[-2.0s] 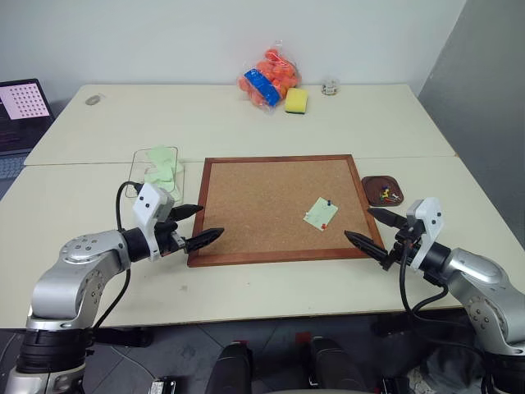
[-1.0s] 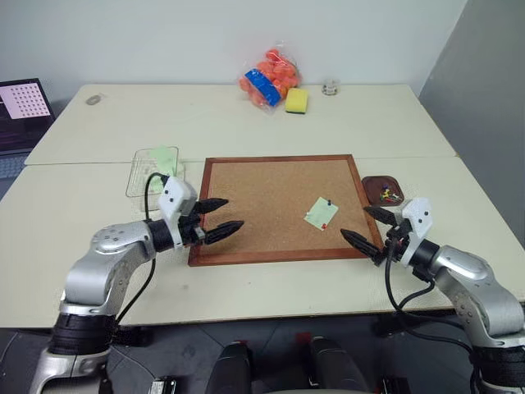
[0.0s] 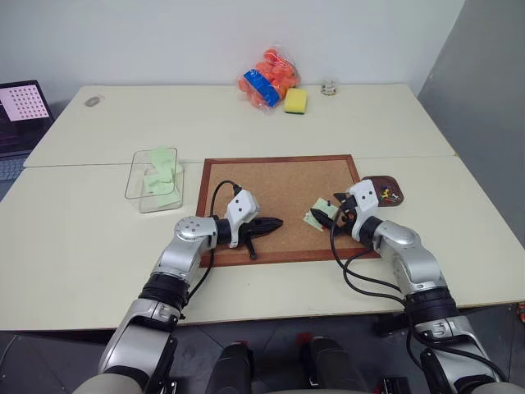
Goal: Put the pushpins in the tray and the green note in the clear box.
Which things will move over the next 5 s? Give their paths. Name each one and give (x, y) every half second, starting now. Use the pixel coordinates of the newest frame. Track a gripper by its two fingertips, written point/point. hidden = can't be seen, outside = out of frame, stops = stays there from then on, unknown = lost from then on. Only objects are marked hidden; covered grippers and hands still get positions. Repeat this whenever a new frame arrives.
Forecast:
blue pushpin: (328, 203) (326, 203) (324, 199) (322, 192) hidden hidden hidden (381, 190) stops
right gripper: (333, 194)/(310, 209) (328, 194)/(315, 202) (323, 195)/(321, 198) (331, 187)/(330, 189) (368, 182)/(366, 185) (378, 176)/(366, 182) (369, 176)/(347, 184) (326, 204)/(309, 223) (316, 213)/(301, 233) (310, 216)/(304, 225) (310, 214)/(308, 217)

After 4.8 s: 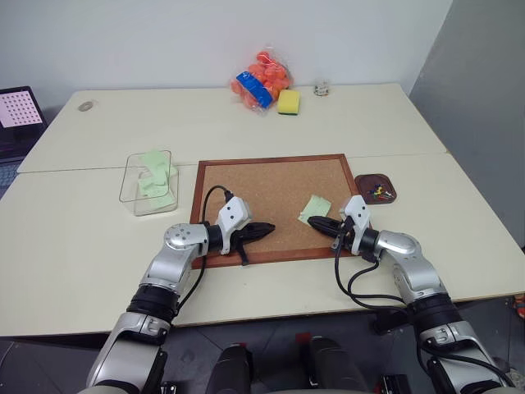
green note: (315, 211) (313, 208) (312, 206) (310, 205) (310, 205) (310, 205) (310, 205) (310, 205) (309, 205) (308, 204) (312, 192)
red pushpin: (316, 224) (317, 216) hidden hidden (372, 189) hidden hidden (372, 189) stops
right gripper: (309, 218)/(308, 221) (311, 209)/(309, 212) (342, 194)/(340, 196) (372, 178)/(370, 181) (386, 170)/(364, 173) (353, 175)/(329, 188) (319, 190)/(299, 209) (301, 199)/(284, 218) (296, 203)/(287, 213) (293, 205)/(291, 208) (297, 190)/(296, 193)

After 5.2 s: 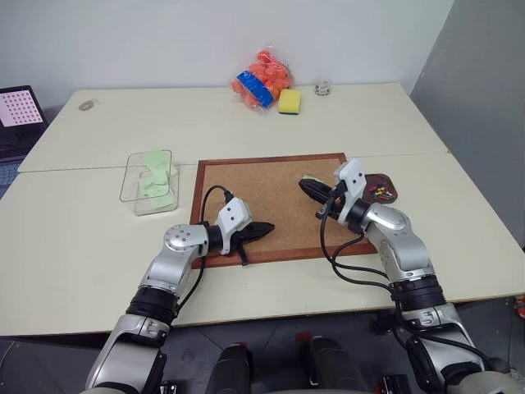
green note: (314, 184) (312, 185) (318, 198) (297, 220) (292, 225) (291, 226) (290, 228) stops
left gripper: (275, 225)/(275, 227) (272, 203)/(278, 208) (287, 199)/(281, 213) (296, 204)/(290, 219) (300, 210)/(294, 217) (298, 215)/(294, 218) (296, 220)/(293, 222) (293, 217)/(290, 220) (320, 217)/(320, 219) (323, 218)/(323, 220) (288, 219)/(294, 233)
right gripper: (300, 181)/(299, 183) (298, 184)/(297, 186) (305, 203)/(304, 206) (296, 221)/(296, 225) (293, 222)/(294, 227) (302, 210)/(301, 214) (314, 194)/(313, 198) (340, 171)/(338, 173) (383, 168)/(381, 171) (380, 181)/(377, 183) (356, 186)/(345, 200)

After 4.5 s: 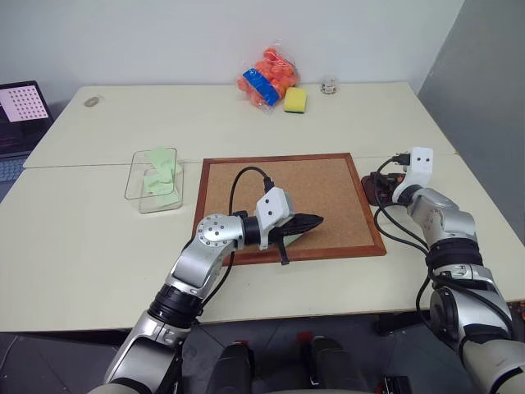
green note: (288, 231) (288, 231) (288, 231) (288, 231) (288, 231) (287, 231) (287, 221) (280, 205) (258, 178) (157, 144) (148, 157)
left gripper: (323, 218)/(323, 220) (288, 219)/(294, 233) (253, 220)/(265, 245) (262, 217)/(271, 241) (278, 217)/(281, 244) (278, 227)/(277, 241) (282, 227)/(281, 231) (275, 209)/(277, 212) (253, 184)/(255, 186) (156, 151)/(159, 151) (147, 161)/(149, 161)
right gripper: (380, 181)/(377, 183) (356, 186)/(345, 200) (332, 191)/(314, 217) (322, 209)/(306, 236) (330, 208)/(313, 234) (334, 205)/(315, 230) (333, 205)/(314, 229) (324, 199)/(306, 226) (306, 182)/(289, 214) (285, 174)/(270, 211) (287, 176)/(272, 211)

